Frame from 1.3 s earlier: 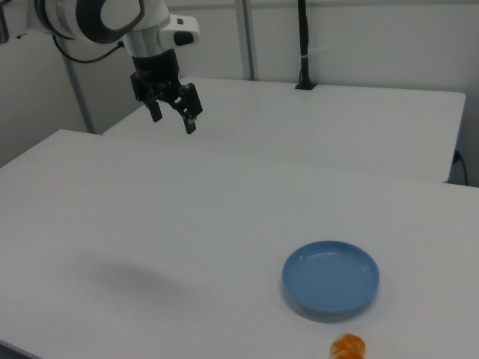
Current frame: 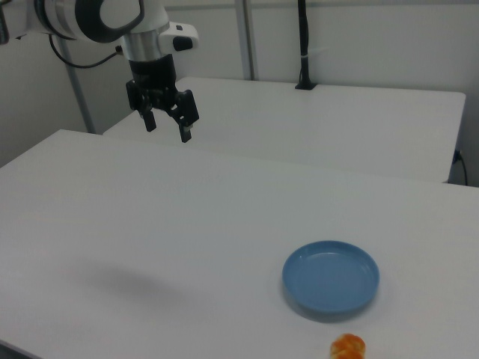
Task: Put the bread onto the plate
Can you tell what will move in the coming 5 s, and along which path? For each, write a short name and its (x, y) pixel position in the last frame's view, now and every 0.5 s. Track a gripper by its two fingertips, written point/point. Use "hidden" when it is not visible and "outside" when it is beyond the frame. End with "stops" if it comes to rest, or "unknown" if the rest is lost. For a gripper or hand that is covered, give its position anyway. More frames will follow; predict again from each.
golden bread roll: (349, 357) (349, 357) (349, 357) (349, 357) (349, 357) (346, 338) (341, 295) (336, 253) (335, 252) (334, 258) (334, 264)
gripper: (185, 141)/(153, 132) (192, 152)/(158, 144) (258, 192)/(214, 186) (309, 271)/(263, 261) (349, 338)/(301, 327) outside (362, 347)/(345, 341) (344, 263)/(330, 259) (330, 267)/(317, 264) (339, 272)/(325, 270) (353, 274)/(315, 267)

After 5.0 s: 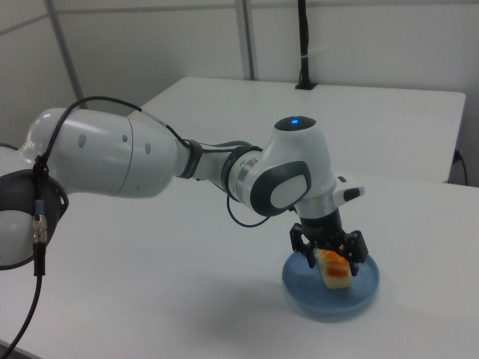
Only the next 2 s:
gripper: (353, 274)/(314, 267) (317, 230)/(287, 214) (231, 169)/(202, 152) (198, 146)/(164, 137) (182, 140)/(150, 130)

